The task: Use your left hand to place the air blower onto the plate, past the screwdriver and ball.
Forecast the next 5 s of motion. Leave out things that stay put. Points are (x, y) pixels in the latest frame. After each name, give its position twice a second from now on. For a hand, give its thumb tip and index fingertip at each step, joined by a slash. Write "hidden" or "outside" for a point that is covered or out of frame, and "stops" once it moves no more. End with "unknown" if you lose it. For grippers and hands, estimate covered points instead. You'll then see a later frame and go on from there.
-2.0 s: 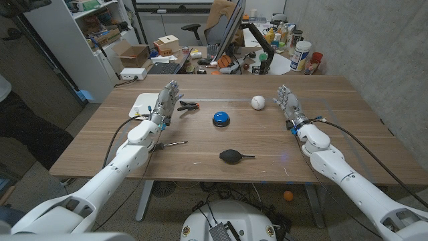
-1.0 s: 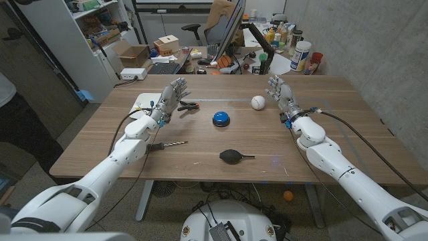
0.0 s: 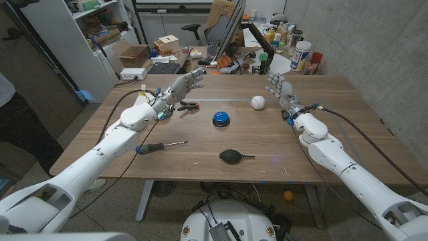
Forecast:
left robot hand: (201, 73)/(202, 68) (209, 66)/(211, 60) (224, 68)/(230, 58) (240, 78)/(250, 65) (255, 93)/(268, 75) (265, 109)/(282, 87) (265, 124)/(285, 100) (257, 131)/(278, 106) (252, 134)/(272, 110) (250, 141)/(271, 120) (248, 145)/(269, 127)
right robot hand: (265, 88)/(270, 75) (267, 87)/(272, 76) (270, 88)/(274, 76) (273, 89)/(278, 77) (277, 89)/(281, 78) (279, 90)/(284, 79) (279, 90)/(285, 79) (278, 90)/(283, 79) stops

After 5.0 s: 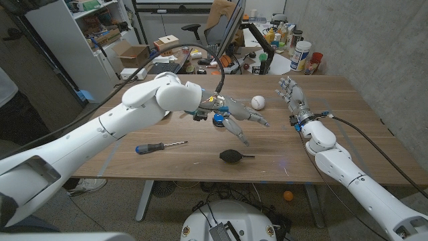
left robot hand: (248, 145)/(269, 127) (247, 149)/(268, 131) (244, 154)/(265, 136) (239, 158)/(260, 140) (235, 160)/(255, 143) (235, 162)/(255, 147) (235, 166)/(255, 152) (234, 169)/(254, 156) (229, 168)/(251, 158) (224, 165)/(247, 157) (225, 159)/(243, 155)

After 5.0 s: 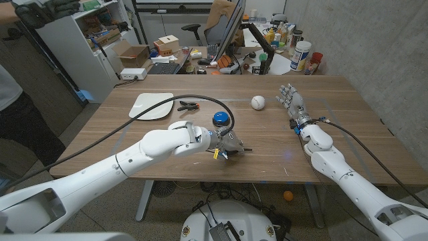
black rubber air blower: (232, 150) (230, 147) (231, 145) (233, 141) (234, 136) (230, 132) (225, 127) (219, 123) (211, 118) (204, 113) (197, 108)
left robot hand: (225, 159)/(243, 155) (226, 156)/(243, 152) (227, 154)/(244, 150) (229, 149)/(246, 145) (230, 144)/(246, 139) (226, 140)/(242, 134) (221, 135)/(237, 129) (215, 131)/(230, 125) (207, 127)/(223, 120) (200, 122)/(214, 114) (193, 117)/(207, 110)

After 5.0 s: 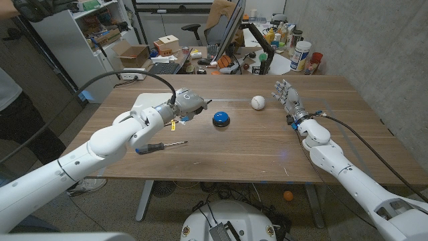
black rubber air blower: (197, 108) (189, 104) (181, 100) (174, 96) (165, 94) (157, 93) (149, 92) (139, 90) (133, 91) (136, 92) (143, 94)
left robot hand: (193, 117)/(207, 110) (186, 113)/(199, 105) (178, 108)/(191, 101) (171, 104)/(183, 97) (163, 102)/(175, 95) (155, 101)/(166, 93) (147, 100)/(158, 92) (138, 98)/(147, 89) (134, 98)/(140, 88) (137, 100)/(144, 90) (143, 101)/(151, 92)

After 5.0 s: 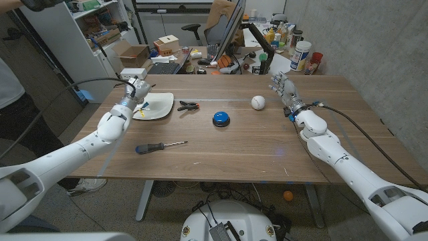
black rubber air blower: (143, 94) (152, 96) (156, 100) (158, 103) stops
left robot hand: (143, 101)/(151, 92) (152, 104)/(160, 94) (156, 107)/(165, 98) (160, 109)/(167, 99) (161, 109)/(165, 98) (160, 105)/(161, 94) (158, 102)/(157, 90) (157, 95)/(153, 83) (155, 88)/(149, 76) (154, 81)/(147, 71) (153, 74)/(145, 64)

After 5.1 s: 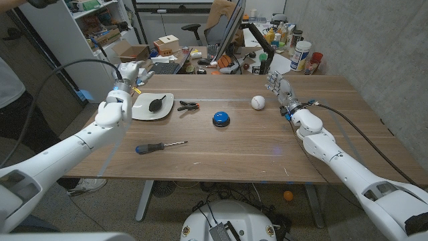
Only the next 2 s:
left robot hand: (153, 72)/(144, 62) (150, 63)/(143, 54) (150, 55)/(141, 48) (150, 49)/(142, 46) (149, 46)/(140, 44)

